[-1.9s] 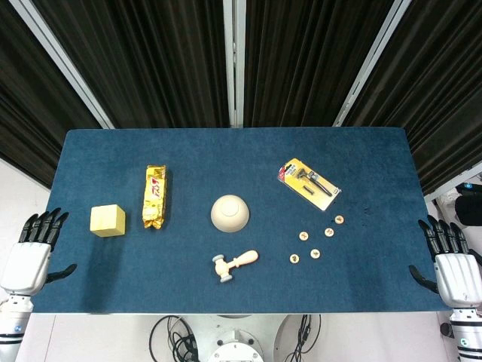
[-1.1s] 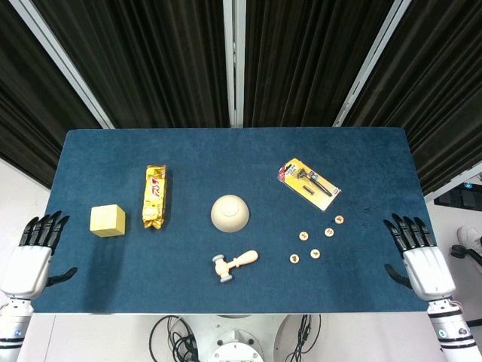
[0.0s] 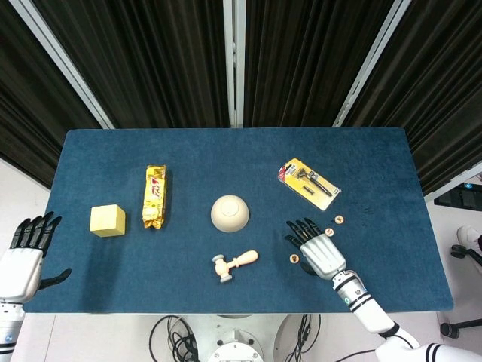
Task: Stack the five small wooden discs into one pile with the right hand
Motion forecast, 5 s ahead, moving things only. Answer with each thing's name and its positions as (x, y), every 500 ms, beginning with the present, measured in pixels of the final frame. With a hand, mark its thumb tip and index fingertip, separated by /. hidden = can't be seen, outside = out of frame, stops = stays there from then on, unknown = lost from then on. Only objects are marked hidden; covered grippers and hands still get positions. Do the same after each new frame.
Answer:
small round wooden disc: (294, 259) (294, 259) (295, 259) (306, 254) (313, 253) stops
left robot hand: (71, 270)/(61, 218) (70, 271)/(60, 218) (70, 271)/(59, 218) (69, 271)/(59, 219) (69, 271)/(59, 219) (68, 271)/(58, 219) (68, 271)/(57, 218) (67, 270)/(56, 217) (64, 269)/(52, 216) stops
right robot hand: (301, 263)/(285, 238) (297, 264)/(286, 247) (297, 264)/(291, 253) (308, 259)/(303, 249) (316, 258)/(310, 247) (318, 259)/(313, 247) (318, 259)/(311, 246) (319, 246)/(311, 230) (313, 240)/(303, 220) (307, 241)/(299, 222) (305, 240)/(300, 227)

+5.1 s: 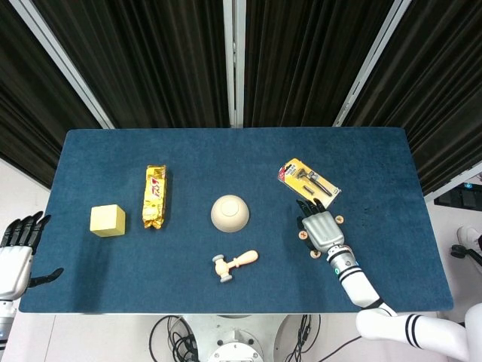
small round wooden disc: (303, 235) (302, 235) (311, 228) (317, 246) (318, 250) stops
right robot hand: (305, 240)/(300, 228) (304, 239)/(300, 228) (313, 234)/(309, 223) (320, 251)/(313, 240) (321, 255)/(314, 244) (321, 257)/(314, 246) (320, 257)/(313, 246) (321, 256)/(312, 244) (329, 248)/(318, 229) (336, 239)/(326, 219) (333, 238)/(327, 225)

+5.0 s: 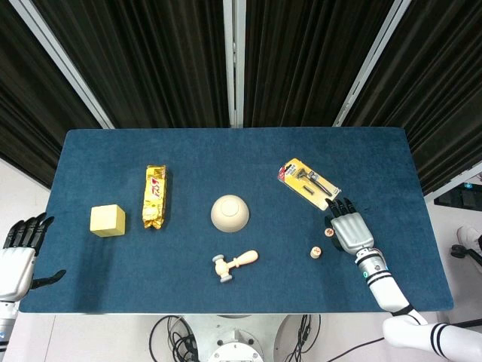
small round wooden disc: (329, 232) (329, 232) (330, 233) (326, 237) (318, 247) stops
right robot hand: (333, 238)/(327, 225) (332, 238)/(328, 227) (332, 238)/(328, 227) (328, 242)/(323, 231) (321, 253)/(315, 241) (321, 255)/(314, 245) (320, 256)/(313, 245) (322, 254)/(314, 242) (328, 246)/(318, 230) (343, 230)/(336, 211) (343, 228)/(339, 212)

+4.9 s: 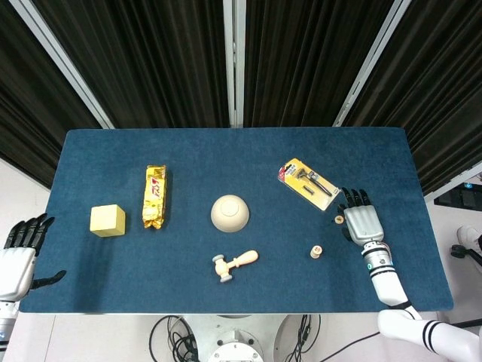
small round wooden disc: (339, 219) (339, 220) (338, 223) (331, 229) (323, 238) (320, 245) (318, 248) stops
right robot hand: (343, 228)/(339, 211) (343, 228)/(339, 213) (341, 229)/(337, 217) (333, 235)/(329, 223) (326, 243)/(321, 232) (323, 250)/(316, 239) (321, 253)/(314, 242) (321, 253)/(314, 243) (322, 253)/(314, 240) (319, 255)/(308, 233) (314, 249)/(305, 237)

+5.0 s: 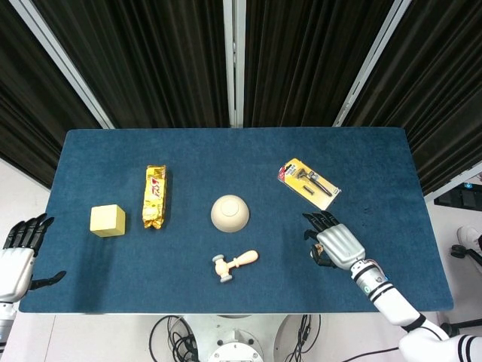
right robot hand: (313, 248)/(305, 238) (316, 248)/(309, 241) (318, 249)/(312, 243) (320, 250)/(313, 244) (321, 251)/(314, 245) (321, 252)/(315, 246) (322, 253)/(315, 246) (319, 254)/(309, 246) (330, 264)/(321, 260) (338, 269)/(330, 264) (336, 270)/(325, 260)

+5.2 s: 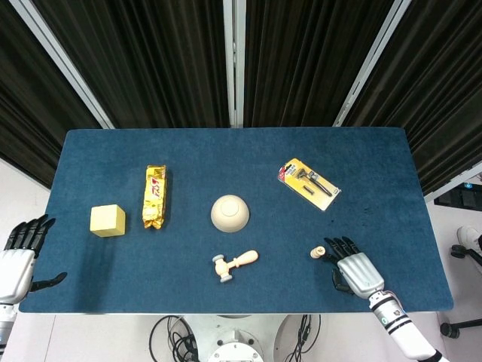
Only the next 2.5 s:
right robot hand: (334, 270)/(323, 259) (332, 271)/(320, 259) (331, 272)/(319, 260) (332, 269)/(320, 258) (353, 260)/(351, 236) (382, 254)/(397, 210)

